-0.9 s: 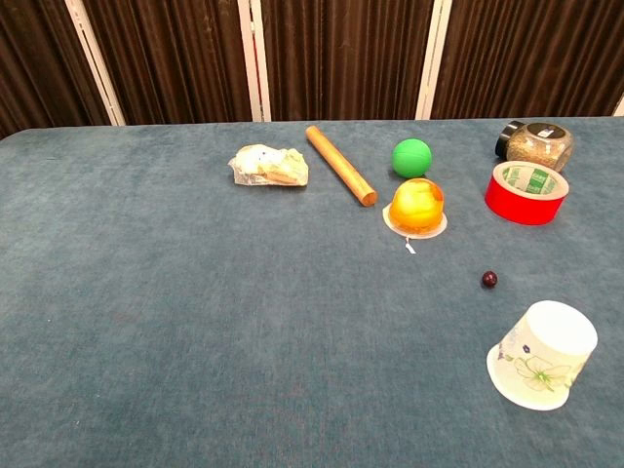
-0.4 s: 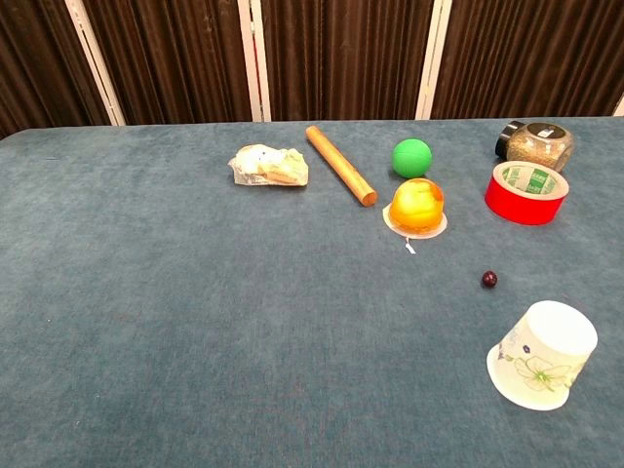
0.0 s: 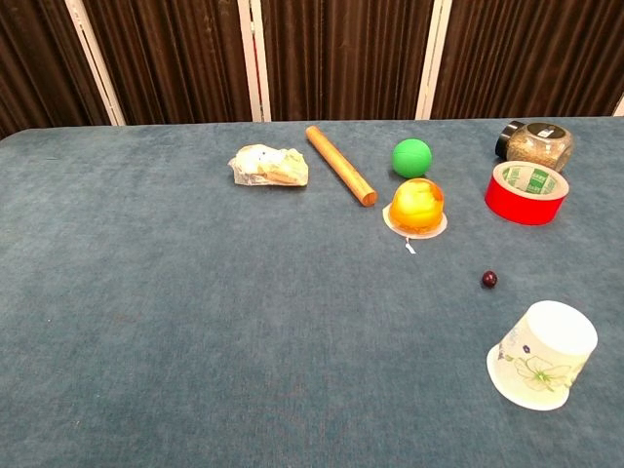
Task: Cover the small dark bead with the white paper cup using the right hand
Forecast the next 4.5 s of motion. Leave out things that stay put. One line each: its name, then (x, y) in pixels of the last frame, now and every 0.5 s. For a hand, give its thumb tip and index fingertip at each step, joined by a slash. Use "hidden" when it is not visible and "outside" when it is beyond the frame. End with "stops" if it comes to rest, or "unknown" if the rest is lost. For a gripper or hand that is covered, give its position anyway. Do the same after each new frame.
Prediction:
white paper cup with flower print: (541, 355) (541, 355) (541, 355) (555, 365) (535, 323) (506, 266) (500, 249) (500, 253) stops
right robot hand: outside (622, 327)/(540, 222) (585, 371)/(488, 270) (563, 385)/(517, 339) (535, 338)/(506, 309) (504, 277)/(482, 253) (497, 258)/(474, 229) (504, 272)/(454, 202) (560, 254)/(501, 168) outside

